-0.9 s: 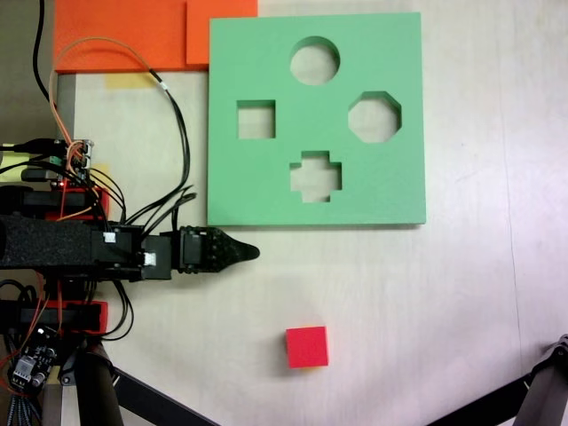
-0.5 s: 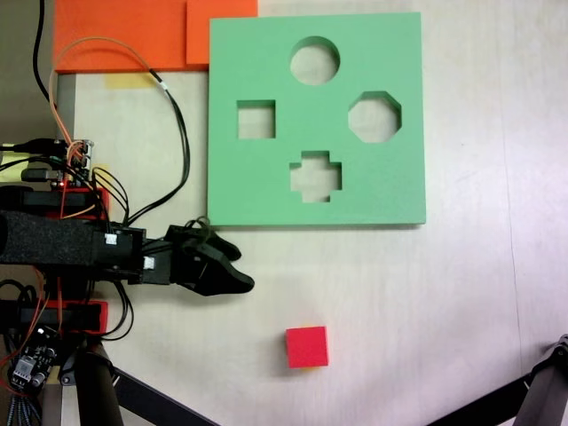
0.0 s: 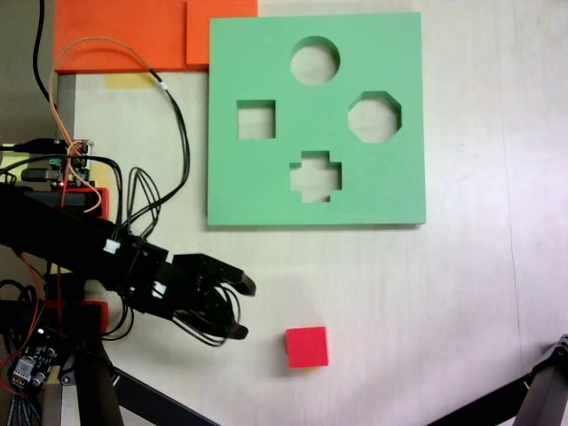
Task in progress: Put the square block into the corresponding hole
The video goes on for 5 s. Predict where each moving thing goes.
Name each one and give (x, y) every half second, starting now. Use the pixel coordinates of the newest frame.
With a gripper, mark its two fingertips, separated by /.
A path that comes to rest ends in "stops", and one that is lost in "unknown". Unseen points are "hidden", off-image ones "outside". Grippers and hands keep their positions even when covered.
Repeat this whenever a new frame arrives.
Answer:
red square block: (307, 346) (307, 346) (307, 346) (307, 344) (304, 332) hidden (261, 226) (258, 178) (255, 129) (254, 112) (255, 114)
gripper: (251, 328)/(255, 303) (266, 390)/(265, 353) (289, 391)/(285, 335) (308, 384)/(303, 330) (311, 366)/(307, 329) (271, 340)/(270, 307) (255, 246)/(253, 213) (251, 152)/(252, 120) (253, 135)/(253, 105) (261, 157)/(254, 108) (238, 181)/(216, 144)

